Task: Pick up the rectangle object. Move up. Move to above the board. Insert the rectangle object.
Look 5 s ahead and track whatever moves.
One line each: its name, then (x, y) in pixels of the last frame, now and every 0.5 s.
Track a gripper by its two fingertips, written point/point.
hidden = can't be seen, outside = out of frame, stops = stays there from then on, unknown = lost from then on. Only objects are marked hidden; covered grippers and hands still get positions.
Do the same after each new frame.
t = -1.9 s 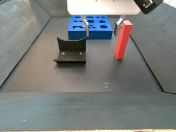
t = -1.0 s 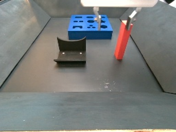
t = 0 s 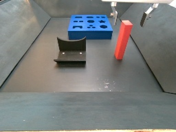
gripper: (116, 25)/(140, 26) (114, 31)/(135, 31) (119, 32)/(128, 32) stops

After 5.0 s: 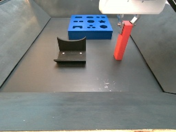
red rectangular peg: (123, 40) (127, 29) (132, 16) (137, 5) (142, 0) hidden hidden hidden hidden (93, 0) (89, 1)
gripper: (119, 32)/(128, 32) (124, 19)/(134, 19) (130, 3)/(140, 3) outside outside outside outside outside outside outside outside

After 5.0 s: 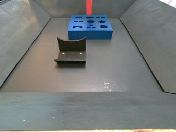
red rectangular peg: (89, 1) (85, 1) (81, 2) (79, 2) (79, 2) (81, 2) (84, 2) (85, 2) (85, 2) (84, 2) (82, 3)

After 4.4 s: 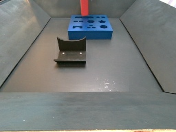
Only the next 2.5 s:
red rectangular peg: (84, 2) (82, 3) (80, 3) (79, 4) (79, 6) (79, 9)
gripper: outside outside outside outside outside outside/(79, 2)

